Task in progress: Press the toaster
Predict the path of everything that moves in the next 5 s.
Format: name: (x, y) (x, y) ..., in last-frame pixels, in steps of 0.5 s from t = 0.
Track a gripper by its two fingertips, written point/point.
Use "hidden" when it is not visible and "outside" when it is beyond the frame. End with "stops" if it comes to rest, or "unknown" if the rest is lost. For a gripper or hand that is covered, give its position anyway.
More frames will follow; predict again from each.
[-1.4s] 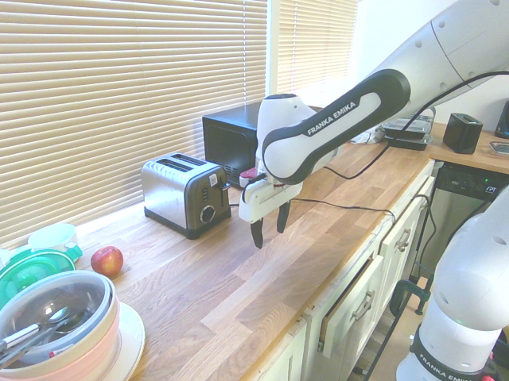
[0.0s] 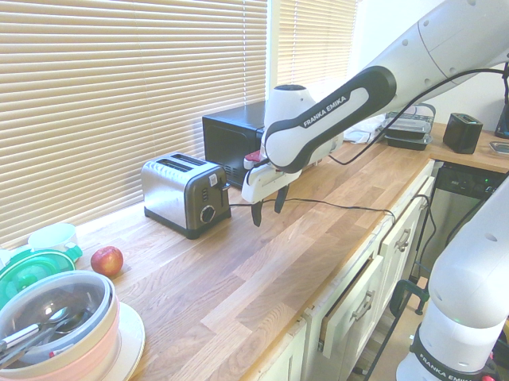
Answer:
robot gripper: (258, 226)/(278, 213) (249, 201)/(270, 190) (231, 178)/(254, 168) (220, 167)/(244, 157) (208, 168)/(231, 158) (210, 168)/(233, 160) (214, 167)/(230, 162) (218, 167)/(223, 165) (219, 173)/(222, 172) (222, 184)/(224, 183) (223, 197)/(226, 196)

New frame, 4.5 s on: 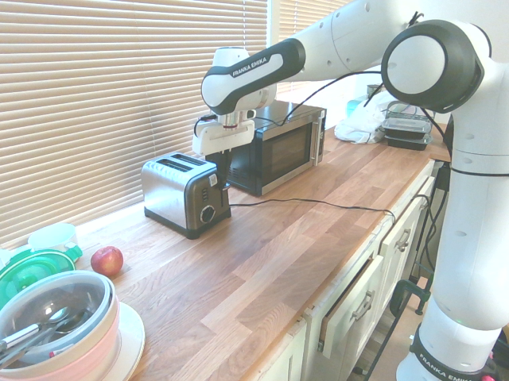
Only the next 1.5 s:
black toaster lever: (225, 187) (226, 195) (226, 203) (227, 202)
robot gripper: (222, 183)/(224, 183) (223, 197)/(226, 195) (222, 208)/(225, 206) (219, 222)/(221, 221)

